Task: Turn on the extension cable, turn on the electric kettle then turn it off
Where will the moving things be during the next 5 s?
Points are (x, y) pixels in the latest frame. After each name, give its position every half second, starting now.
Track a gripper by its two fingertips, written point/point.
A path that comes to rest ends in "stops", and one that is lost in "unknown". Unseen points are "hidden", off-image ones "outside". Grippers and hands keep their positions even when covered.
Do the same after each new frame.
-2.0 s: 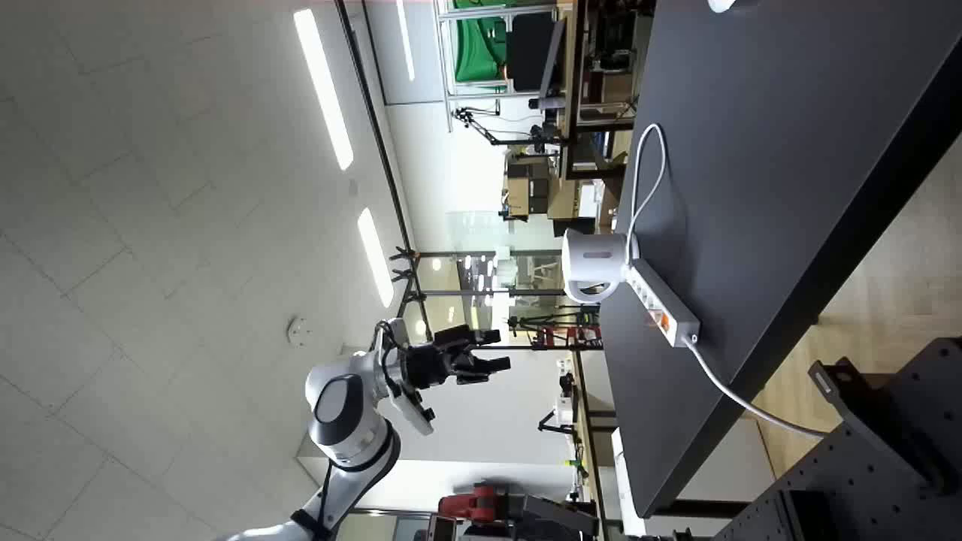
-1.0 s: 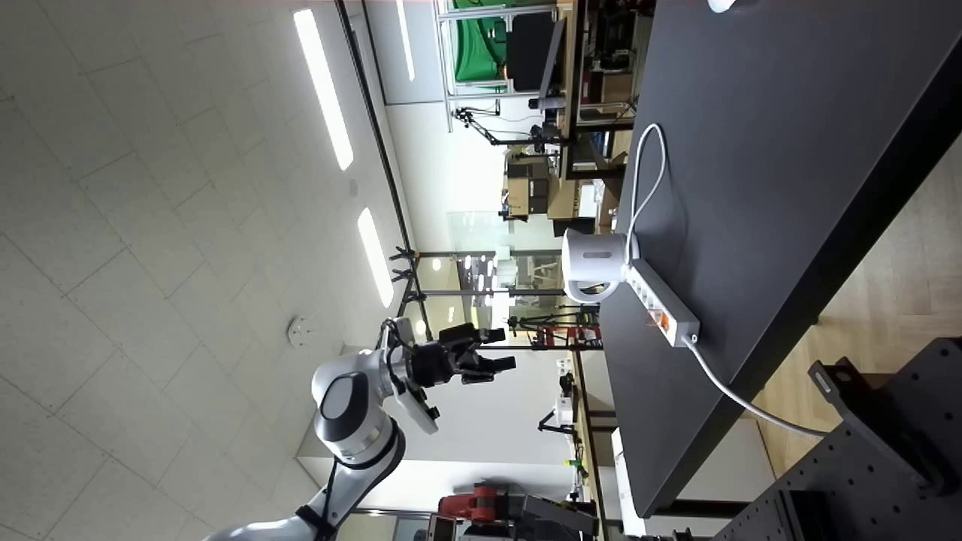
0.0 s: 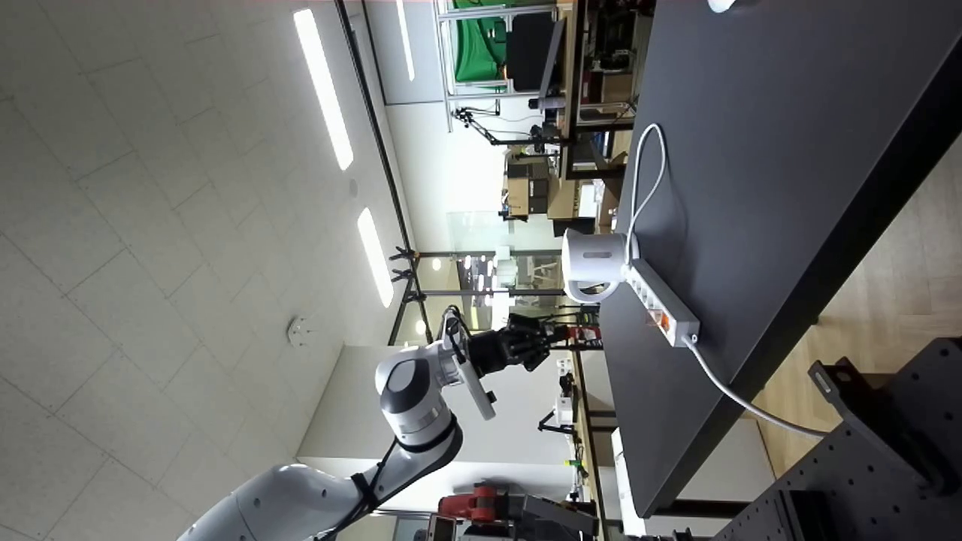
gripper: (567, 329)/(568, 333) (574, 332)/(574, 333) (576, 330)/(576, 330) (594, 329)/(594, 330) (618, 335)/(618, 335) (637, 334)/(637, 335) (644, 327)/(644, 327) (650, 324)/(650, 324) stops

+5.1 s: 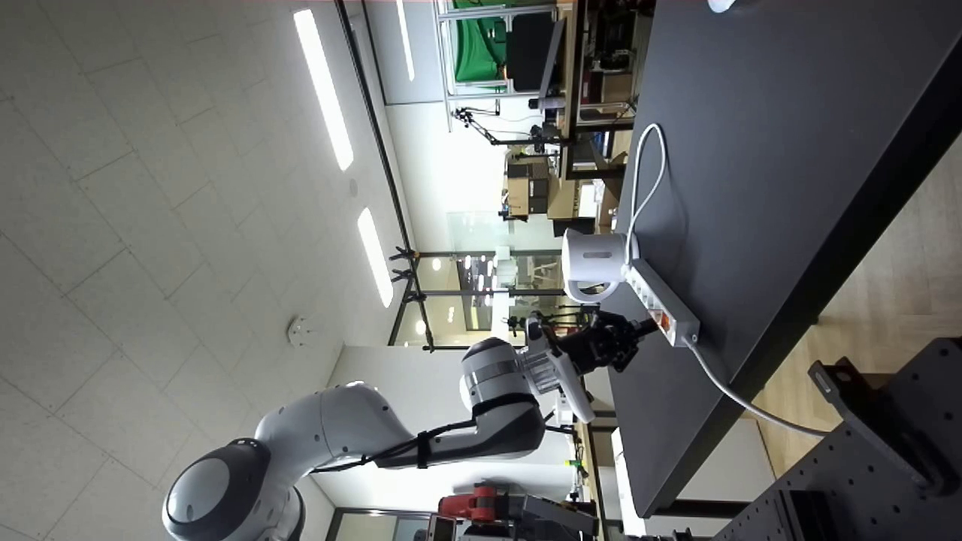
gripper: (654, 325)/(655, 325) (655, 323)/(655, 324) (663, 324)/(663, 324) (666, 322)/(666, 322) (668, 316)/(668, 316) (672, 305)/(672, 305) (672, 305)/(672, 305) (671, 306)/(671, 306) (667, 312)/(667, 312) (651, 317)/(651, 318) (613, 311)/(613, 311)

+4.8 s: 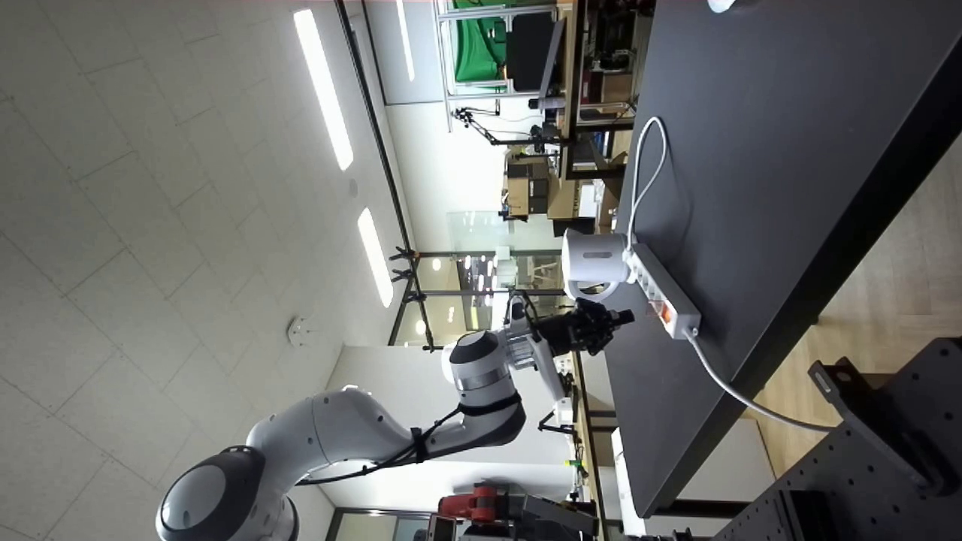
gripper: (631, 315)/(631, 316) (597, 306)/(597, 307) (597, 306)/(597, 306) (598, 304)/(598, 304) (578, 293)/(578, 293) (557, 280)/(557, 280) (534, 275)/(534, 275) (529, 283)/(531, 289) (537, 284)/(541, 300) (551, 301)/(551, 301) (573, 297)/(573, 298)

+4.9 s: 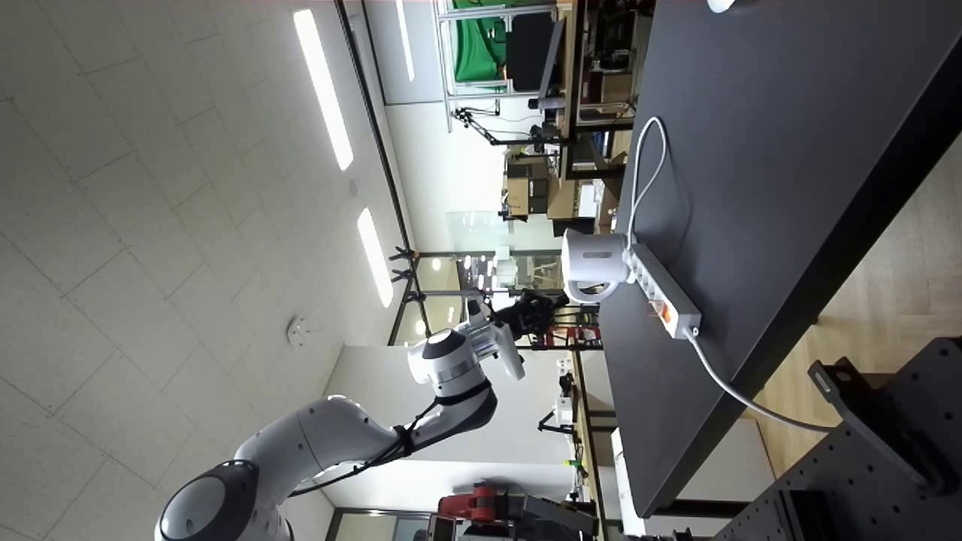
gripper: (567, 299)/(567, 299) (590, 292)/(590, 292) (589, 292)/(589, 292) (589, 292)/(589, 292) (590, 292)/(590, 293) (573, 290)/(573, 291) (556, 288)/(556, 288) stops

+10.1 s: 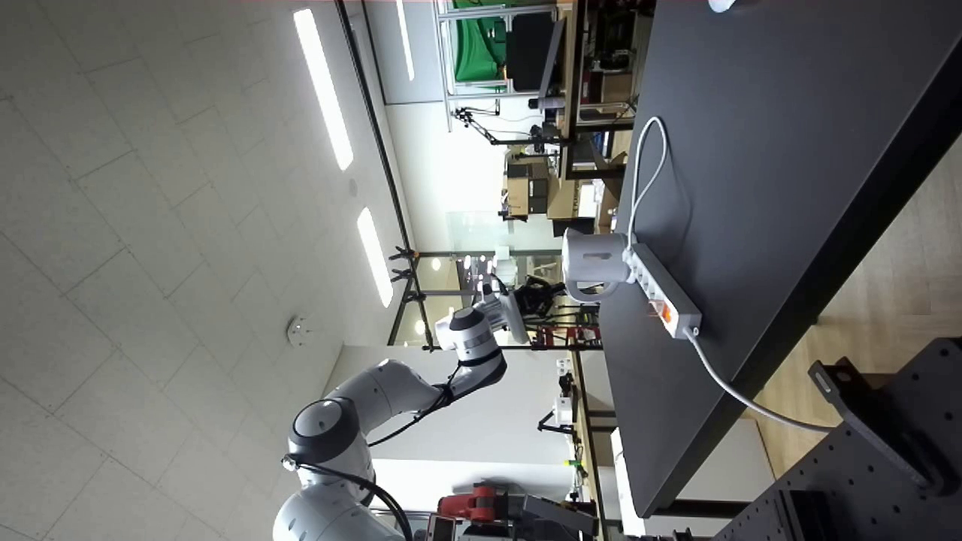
gripper: (563, 286)/(563, 287) (558, 290)/(558, 290) (558, 293)/(558, 293) (561, 291)/(561, 292) (562, 291)/(562, 291) (563, 286)/(563, 286) (562, 283)/(562, 284) (546, 281)/(546, 281) (546, 276)/(546, 277) stops

